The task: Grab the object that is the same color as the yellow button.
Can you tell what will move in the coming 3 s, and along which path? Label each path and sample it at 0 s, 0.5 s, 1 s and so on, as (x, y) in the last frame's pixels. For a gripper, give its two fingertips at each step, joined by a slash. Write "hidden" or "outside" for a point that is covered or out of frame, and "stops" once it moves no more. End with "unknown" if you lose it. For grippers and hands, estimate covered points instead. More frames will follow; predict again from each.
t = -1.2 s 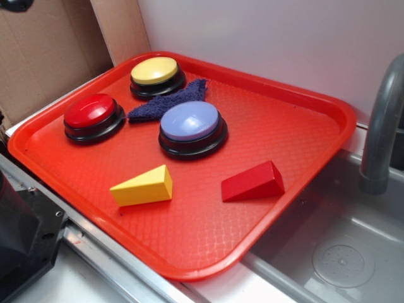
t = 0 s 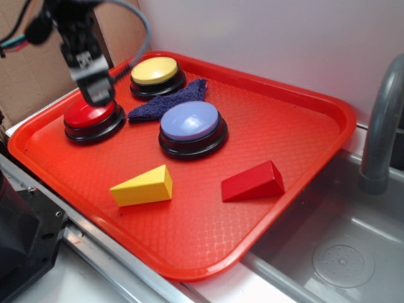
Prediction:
yellow wedge block: (145, 188) (145, 188) (145, 188) (144, 184) (142, 177) (110, 107) (65, 35)
robot's right gripper: (85, 46)/(101, 78) (121, 110)/(132, 150) (138, 151)/(145, 192) (145, 167)/(150, 197) (141, 167)/(146, 187) (106, 101)/(117, 114) (61, 33)/(81, 37)

